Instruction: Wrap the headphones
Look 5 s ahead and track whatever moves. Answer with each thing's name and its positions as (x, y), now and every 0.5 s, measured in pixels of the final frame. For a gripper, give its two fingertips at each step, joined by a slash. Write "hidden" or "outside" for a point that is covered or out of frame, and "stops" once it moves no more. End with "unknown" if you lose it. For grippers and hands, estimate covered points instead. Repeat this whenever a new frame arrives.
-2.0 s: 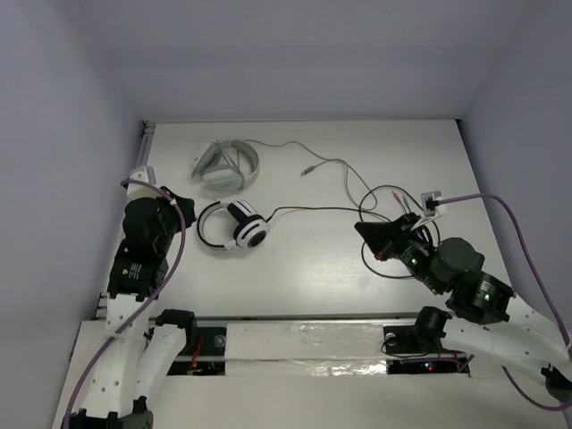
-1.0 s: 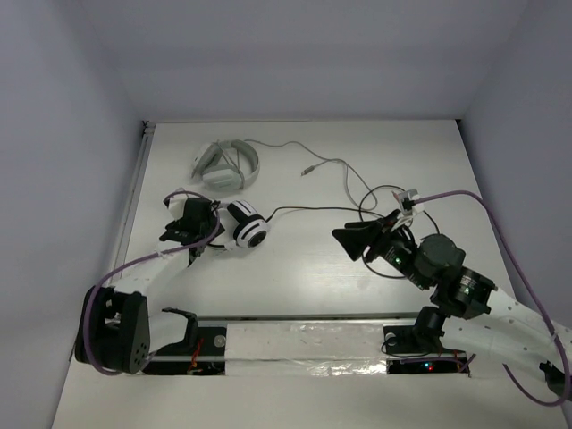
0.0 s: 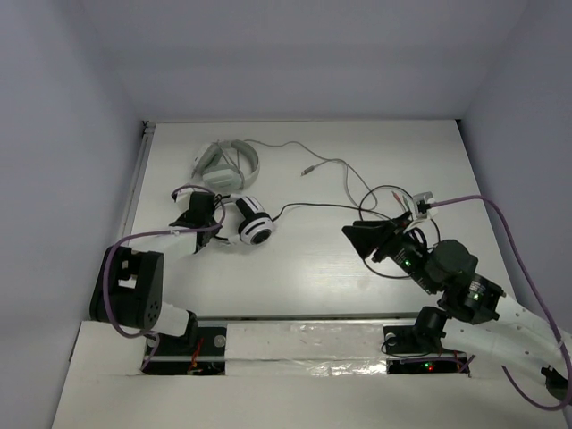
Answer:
black and white wired headphones: (240, 220) (251, 214) (256, 185) (264, 172) (267, 161) (269, 138) (270, 125) (265, 142) (264, 152) (267, 161) (271, 170)
robot's left gripper: (209, 228)/(209, 228) (213, 218)/(213, 218) (219, 170)/(219, 170) (234, 152)/(234, 151) (237, 141)/(237, 141) (238, 98)/(239, 98) (236, 88)/(236, 88) (236, 121)/(236, 121) (228, 137)/(229, 137) (228, 170)/(228, 169) (239, 175)/(239, 175)
robot's right gripper: (344, 224)/(354, 220) (345, 223)/(345, 223) (336, 219)/(336, 219) (313, 226)/(332, 214) (313, 220)/(330, 214) (316, 220)/(331, 216) (324, 222)/(326, 222) (322, 227)/(322, 227) (311, 247)/(311, 247) (299, 248)/(299, 248) (262, 279)/(262, 279)

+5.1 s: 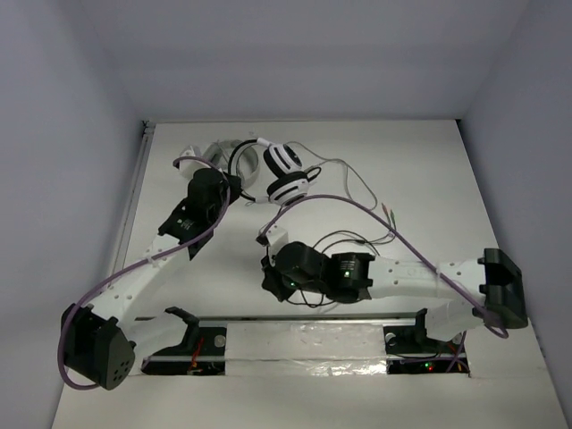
black and white wired headphones: (272, 172) (298, 225) (302, 230) (303, 237) (302, 235) (302, 219) (303, 199) (300, 190) (299, 182) (299, 174) (300, 147)
robot's left gripper: (237, 178)/(237, 178) (259, 215)/(259, 215) (267, 208)/(267, 208) (274, 213)/(274, 213) (282, 211)/(282, 211) (281, 174)/(281, 174) (280, 165)/(280, 165) (276, 148)/(276, 148) (272, 146)/(272, 146) (269, 135)/(270, 135) (266, 123)/(266, 123)
robot's right gripper: (264, 281)/(264, 281) (290, 249)/(290, 249) (321, 225)/(322, 224) (340, 209)/(343, 207) (343, 208)/(347, 207) (320, 229)/(326, 227) (303, 227)/(311, 224) (309, 231)/(314, 230) (302, 236)/(315, 233) (299, 234)/(301, 233) (278, 262)/(279, 262)

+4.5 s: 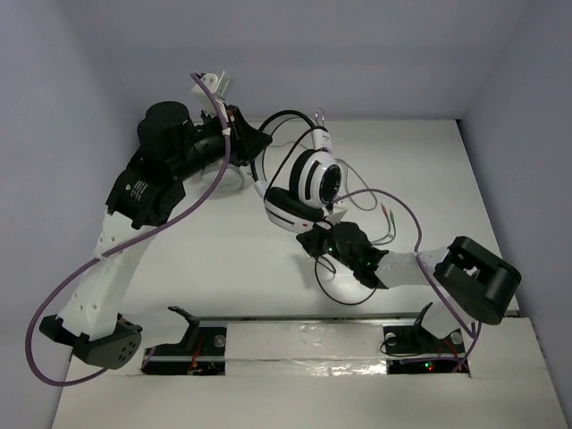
black and white wired headphones: (299, 174) (300, 147) (283, 150) (286, 203) (296, 221) (305, 239) (306, 249) (308, 240) (312, 223) (318, 194) (321, 168)
robot's left gripper: (269, 135)/(270, 135) (266, 123)/(266, 123) (242, 144)/(242, 144) (247, 196)/(247, 196) (253, 219)/(253, 219) (269, 221)/(270, 221) (275, 222)/(275, 222) (281, 210)/(281, 210) (289, 179)/(289, 179) (292, 143)/(292, 144) (292, 126)/(292, 126)
robot's right gripper: (299, 234)/(300, 233) (278, 262)/(279, 262) (268, 281)/(268, 281) (285, 258)/(286, 258) (320, 234)/(321, 234) (343, 210)/(343, 210) (341, 210)/(344, 209) (334, 211)/(345, 208) (311, 216)/(325, 211) (305, 227)/(315, 223) (302, 239)/(302, 239)

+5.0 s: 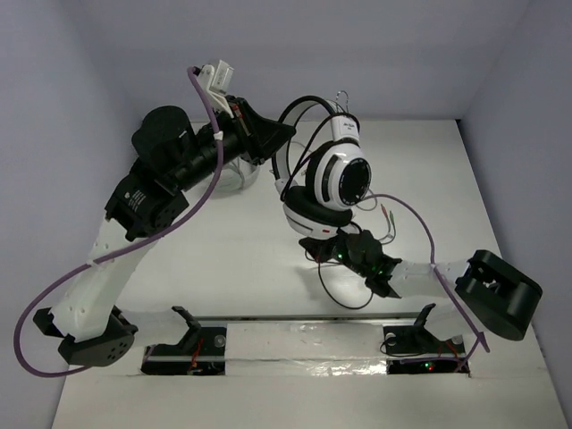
black and white wired headphones: (322, 171) (308, 135) (300, 167) (303, 207) (303, 232) (294, 243) (293, 250) (297, 246) (299, 240) (305, 194) (301, 152)
robot's left gripper: (292, 126)/(292, 126) (271, 120)/(271, 120) (256, 148)/(256, 148) (273, 205)/(273, 205) (267, 216)/(267, 216) (253, 227)/(254, 227) (259, 236)/(259, 236) (275, 224)/(275, 224) (274, 197)/(274, 197) (280, 138)/(280, 138) (268, 99)/(269, 99)
robot's right gripper: (303, 238)/(303, 238) (280, 283)/(280, 283) (261, 297)/(261, 297) (296, 280)/(296, 279) (313, 277)/(313, 277) (324, 272)/(324, 272) (349, 221)/(349, 221) (336, 224)/(336, 224) (315, 223)/(319, 222) (307, 231)/(315, 229) (290, 250)/(295, 247)

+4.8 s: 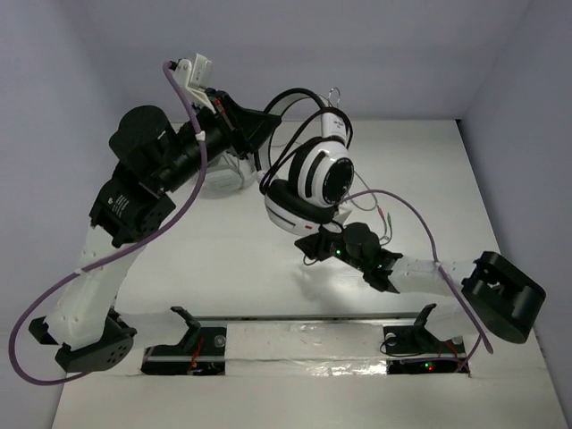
black and white wired headphones: (307, 165) (294, 132) (283, 145) (285, 205) (299, 259) (302, 271) (295, 264) (287, 257) (298, 257) (306, 227) (314, 195)
robot's left gripper: (277, 115)/(277, 115) (262, 88)/(262, 88) (237, 134)/(238, 134) (251, 195)/(252, 195) (266, 234)/(266, 234) (280, 254)/(280, 254) (276, 223)/(276, 223) (256, 215)/(257, 215) (278, 216)/(279, 216) (286, 189)/(286, 189) (284, 145)/(285, 145)
robot's right gripper: (297, 240)/(303, 238) (283, 264)/(284, 264) (265, 301)/(265, 301) (274, 300)/(274, 300) (325, 253)/(325, 253) (340, 234)/(340, 234) (346, 228)/(346, 228) (350, 217)/(352, 217) (341, 219)/(343, 219) (323, 220)/(325, 219) (298, 240)/(302, 239)

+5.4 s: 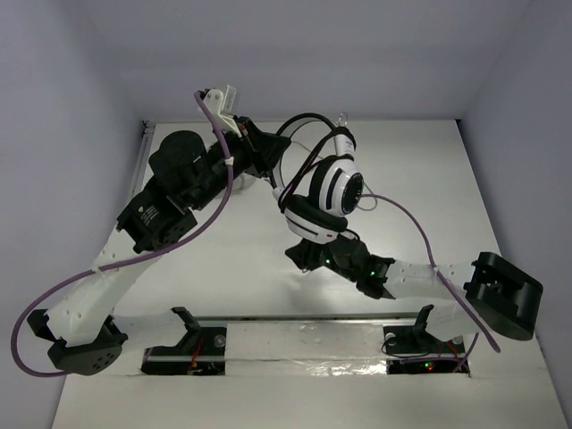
black and white wired headphones: (317, 181) (316, 166) (309, 189) (304, 217) (299, 245) (302, 251) (305, 254) (305, 251) (305, 233) (301, 206) (295, 193)
robot's left gripper: (287, 137)/(287, 137) (277, 127)/(278, 127) (254, 140)/(254, 140) (256, 189)/(256, 188) (267, 221)/(267, 221) (275, 229)/(275, 229) (275, 226)/(275, 226) (282, 219)/(282, 219) (284, 198)/(284, 198) (278, 180)/(278, 180) (263, 182)/(264, 182)
robot's right gripper: (288, 248)/(296, 246) (292, 257)/(302, 254) (283, 286)/(283, 286) (283, 297)/(283, 297) (319, 254)/(319, 254) (338, 225)/(338, 225) (341, 223)/(345, 222) (331, 227)/(343, 224) (326, 234)/(347, 228) (322, 245)/(344, 238) (354, 235)/(377, 235)

